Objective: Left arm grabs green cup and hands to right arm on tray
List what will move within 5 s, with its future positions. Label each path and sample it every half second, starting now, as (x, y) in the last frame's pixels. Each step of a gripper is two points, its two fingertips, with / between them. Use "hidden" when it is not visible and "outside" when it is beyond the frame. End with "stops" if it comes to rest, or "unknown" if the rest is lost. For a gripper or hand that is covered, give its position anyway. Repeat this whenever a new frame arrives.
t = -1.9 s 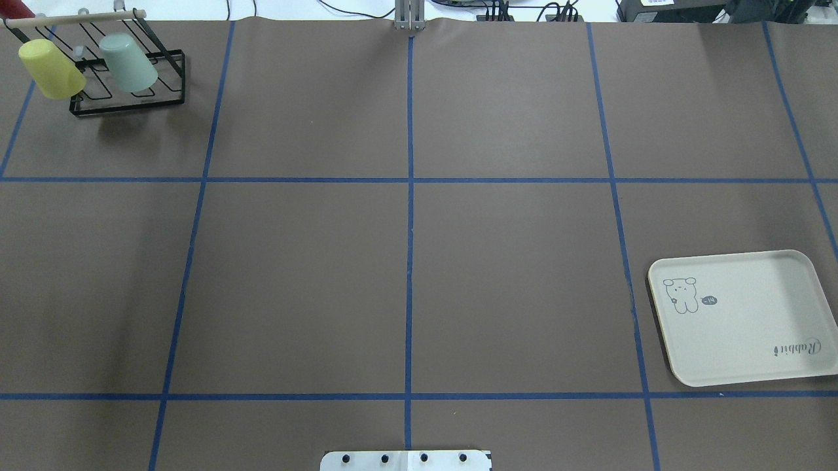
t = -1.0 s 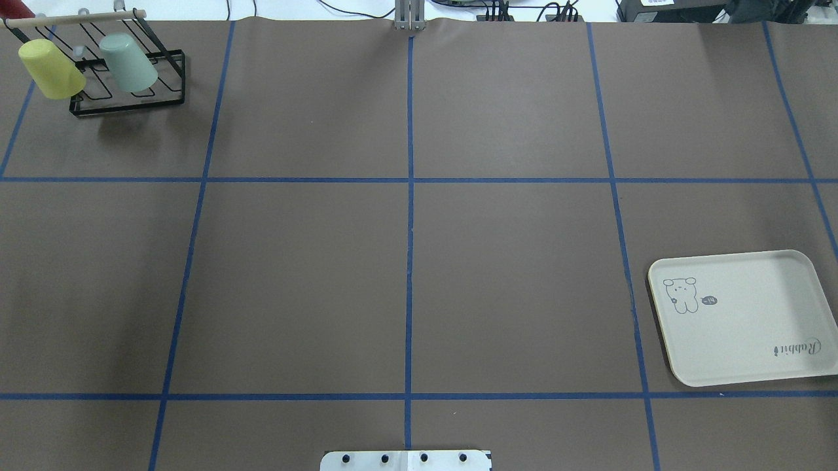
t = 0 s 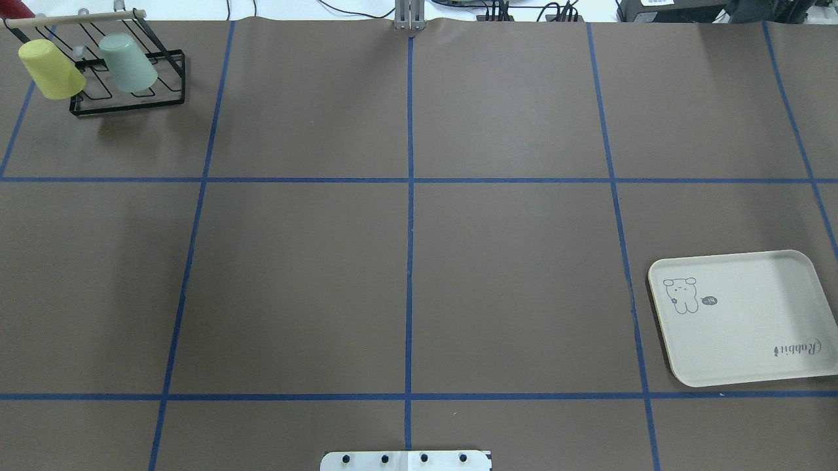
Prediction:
robot's left gripper: outside (23, 63)/(69, 71) (86, 52)/(133, 51) (104, 58)/(150, 59) (96, 53)/(141, 56) (95, 45)/(142, 49) (99, 47)/(146, 51) (100, 52)/(145, 56) (100, 55)/(144, 58) (108, 56)/(140, 59) (101, 44)/(133, 48)

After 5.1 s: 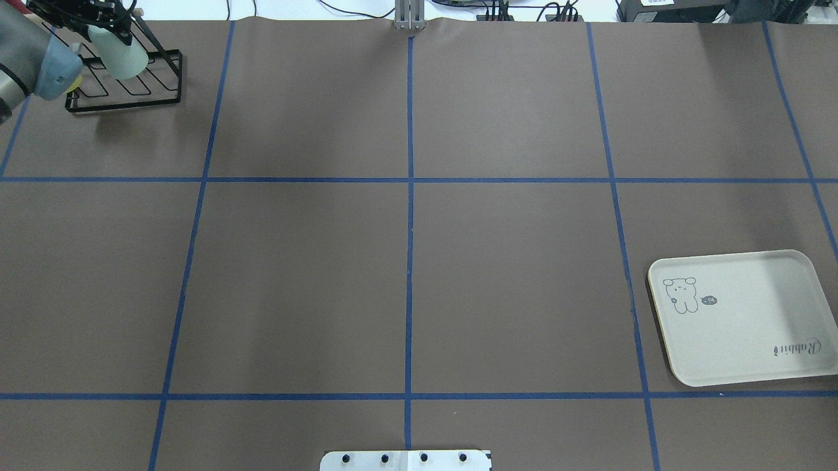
pale green cup: (118, 50) (115, 44) (109, 34) (101, 21) (93, 8) (156, 29) (220, 56) (238, 61) (277, 69) (320, 77) (338, 80)
robot's left gripper: (100, 42)/(132, 45) (96, 31)/(129, 34) (79, 27)/(110, 28) outside outside (141, 28)/(168, 14) (202, 58)/(226, 40) (220, 65)/(245, 45) (249, 76)/(274, 55) (303, 87)/(321, 57) (322, 93)/(329, 53)
robot's right gripper: outside outside outside outside outside (807, 136)/(837, 134) (763, 101)/(790, 111) (659, 81)/(703, 98) (532, 114)/(574, 140) (479, 145)/(515, 176) (452, 152)/(476, 193)

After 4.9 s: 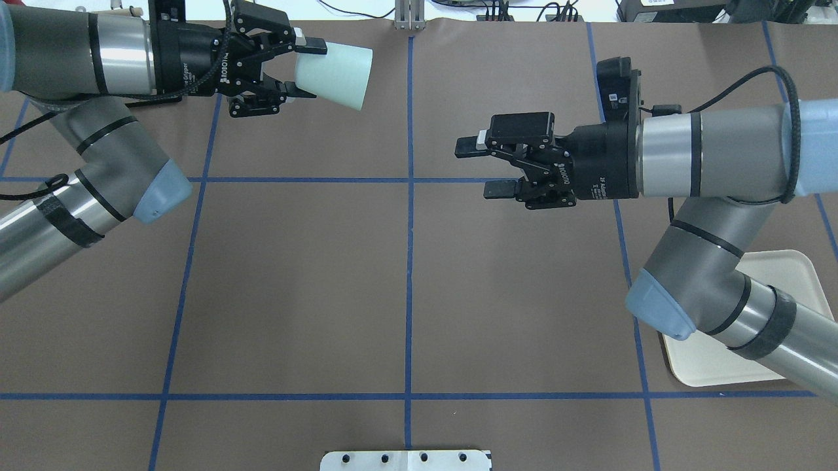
pale green cup: (334, 75) (361, 108) (356, 120) (354, 127) (364, 143) (370, 161) (376, 178) (382, 193) (390, 194) stops
robot's left gripper: (320, 91)/(328, 52) (352, 127)/(354, 87) (348, 140)/(345, 97) (345, 147)/(341, 103) (355, 164)/(353, 121) (364, 183)/(363, 142) (365, 203)/(364, 162) (370, 215)/(370, 176) (371, 225)/(372, 188) (373, 228)/(374, 190) (373, 232)/(375, 195)
robot's right gripper: (456, 151)/(483, 190) (435, 164)/(438, 213) (436, 157)/(432, 202) (435, 151)/(432, 195) (423, 143)/(422, 187) (405, 134)/(408, 177) (401, 134)/(404, 170) (398, 141)/(400, 163) (398, 142)/(400, 162) (399, 145)/(401, 164) (399, 154)/(400, 164)

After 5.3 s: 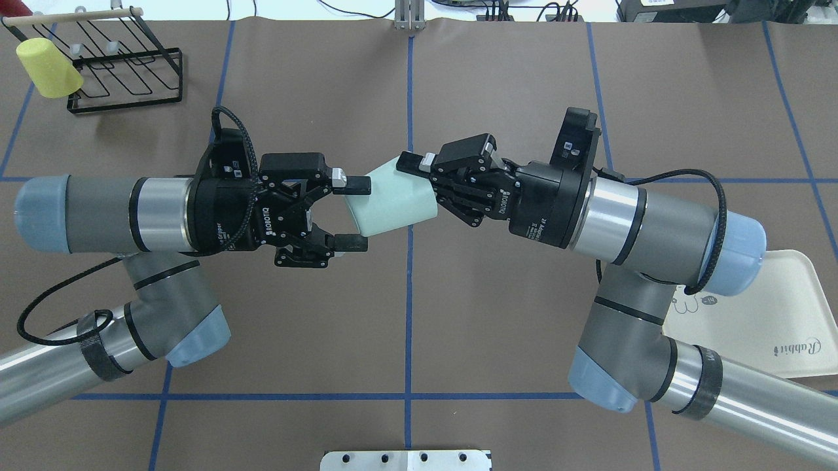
pale green cup: (392, 198) (421, 179) (524, 132) (677, 125) (792, 179) (818, 199) (805, 215) (786, 231) (766, 247) (762, 254) (762, 260)
robot's left gripper: (371, 239)/(374, 189) (362, 243)/(366, 189) (300, 228)/(304, 185) (189, 209)/(206, 186) (68, 198)/(107, 196) outside outside outside outside outside outside
robot's right gripper: (399, 161)/(399, 164) (425, 147)/(425, 150) (524, 84)/(525, 86) (672, 104)/(674, 105) (780, 167)/(782, 166) (812, 193)/(815, 192) (770, 206)/(772, 205) (741, 232)/(744, 231) (747, 241)/(749, 241) (743, 241)/(746, 240) (727, 258)/(729, 257)

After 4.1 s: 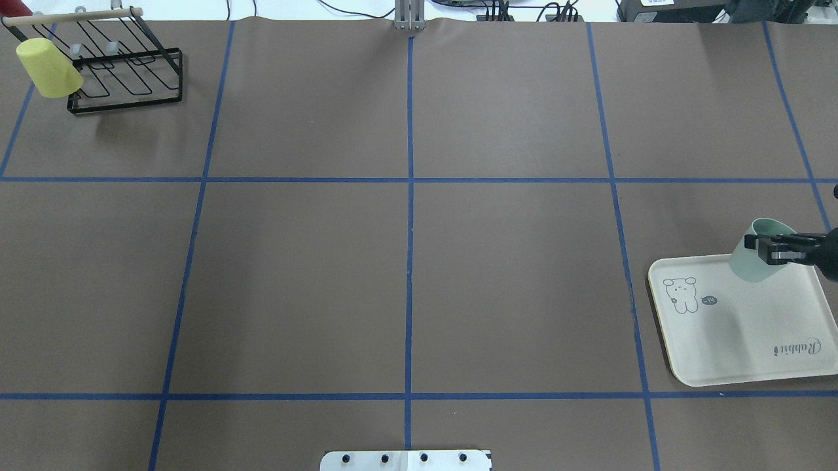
pale green cup: (762, 250) (762, 256) (762, 261) (760, 268) (754, 278) (746, 286) (734, 291) (727, 293) stops
robot's right gripper: (747, 241)/(749, 241) (742, 241)/(744, 241) (727, 261)/(730, 260) (752, 261)/(754, 260) (740, 274)/(742, 274) (727, 283)/(729, 282) (717, 288)/(726, 286) (700, 295)/(741, 284) (690, 299)/(740, 283) (723, 270)/(772, 254) (802, 229)/outside

